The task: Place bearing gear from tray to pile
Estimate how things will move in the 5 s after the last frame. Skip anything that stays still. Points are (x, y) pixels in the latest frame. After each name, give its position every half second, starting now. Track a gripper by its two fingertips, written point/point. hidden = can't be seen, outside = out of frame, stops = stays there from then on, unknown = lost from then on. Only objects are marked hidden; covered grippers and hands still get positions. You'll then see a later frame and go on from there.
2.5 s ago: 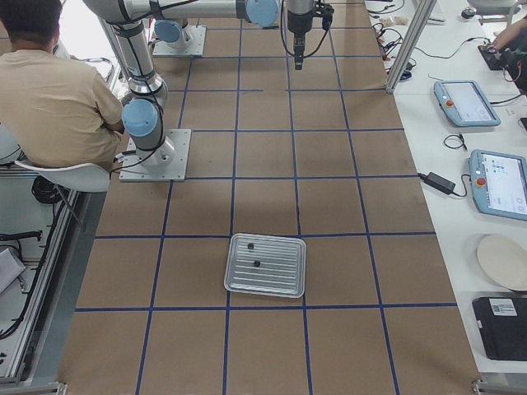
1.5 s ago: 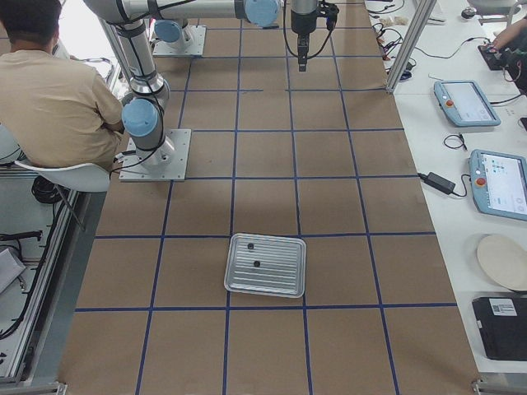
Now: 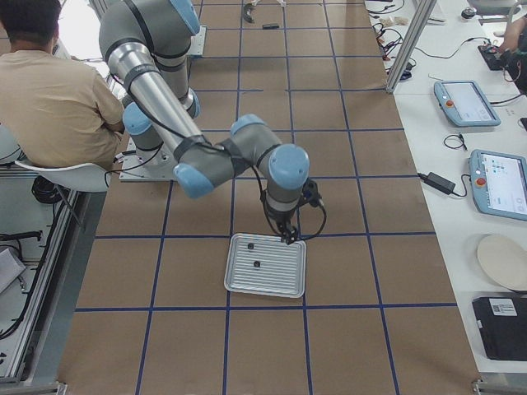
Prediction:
small black bearing gear: (257, 264) hidden hidden hidden hidden (271, 235) (273, 204) (276, 146) (278, 104) (278, 88) (279, 86)
robot's right gripper: (270, 214)/(285, 239) (259, 246)/(270, 269) (256, 250)/(269, 271) (254, 255)/(265, 275) (252, 264)/(257, 273) (256, 255)/(259, 260) (271, 186)/(273, 192) (277, 128)/(277, 132) (276, 96)/(275, 100) (276, 83)/(275, 87) (278, 81)/(277, 88)

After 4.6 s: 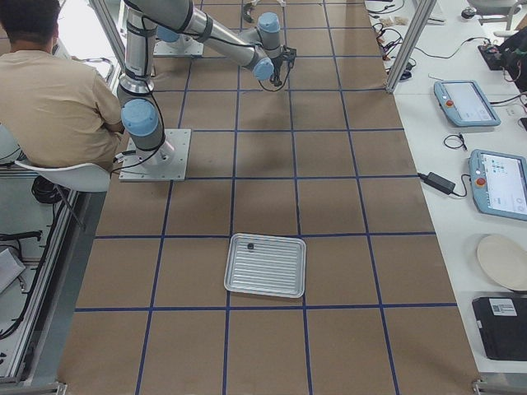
small black bearing gear: (278, 84) (280, 86) hidden hidden hidden (280, 86) (280, 86) (280, 86) (280, 86) (282, 81) (290, 60)
small black bearing gear: (250, 246) (250, 246) (250, 246) (250, 246) (250, 246) (250, 246) hidden hidden hidden (268, 200) (266, 146)
robot's left gripper: outside outside outside (281, 1)/(282, 11) (283, 37)/(283, 48) (281, 66)/(280, 78) (278, 76)/(278, 88) (280, 82)/(279, 89) (280, 83)/(280, 90) (281, 84)/(281, 87) (290, 59)/(290, 62)
robot's right gripper: (277, 82)/(276, 86) (280, 79)/(278, 89) (286, 81)/(286, 97) (282, 115)/(287, 132) (266, 174)/(275, 195) (253, 230)/(267, 250) (248, 240)/(261, 258) (250, 244)/(256, 253) (250, 239)/(255, 246) (261, 193)/(264, 200) (262, 137)/(263, 144)

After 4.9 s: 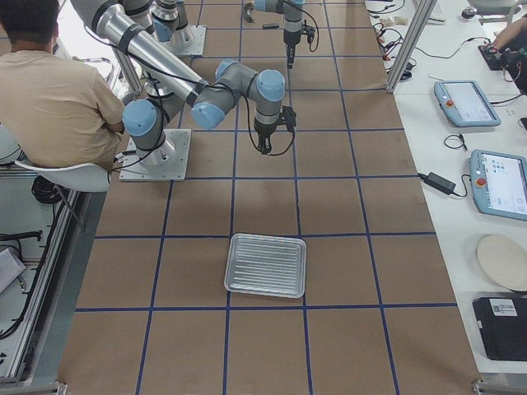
small black bearing gear: (290, 67) (289, 32) hidden hidden hidden hidden hidden hidden hidden hidden hidden
small black bearing gear: (265, 151) (270, 120) (277, 102) (286, 92) (288, 89) (288, 89) (288, 89) (288, 89) (288, 89) (288, 89) hidden
robot's left gripper: (289, 66)/(289, 69) (291, 28)/(291, 31) (284, 12)/(283, 14) (277, 12)/(276, 14) (279, 6)/(277, 12) (287, 12)/(285, 20) (289, 39)/(289, 47) (288, 61)/(290, 71) (287, 76)/(290, 87) (288, 82)/(290, 91) (290, 82)/(291, 85)
robot's right gripper: (262, 145)/(263, 152) (270, 110)/(269, 116) (281, 92)/(280, 97) (288, 84)/(288, 89) (293, 78)/(291, 88) (308, 57)/(307, 72) (291, 51)/(289, 67) (293, 52)/(292, 69) (296, 51)/(296, 67) stops

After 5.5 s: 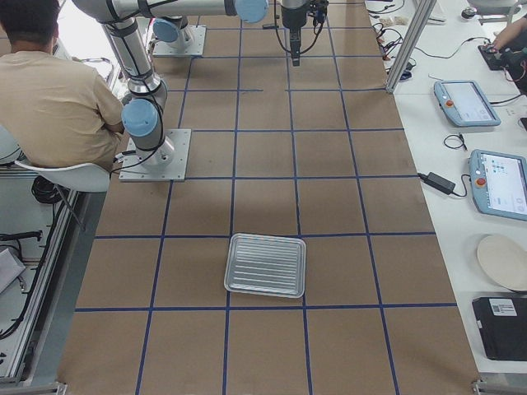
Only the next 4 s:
robot's left gripper: (293, 45)/(292, 47) (283, 9)/(282, 11) (275, 1)/(274, 4) (275, 8)/(274, 10) (278, 9)/(277, 11) (281, 7)/(279, 12) outside/(284, 6) outside/(285, 5) outside

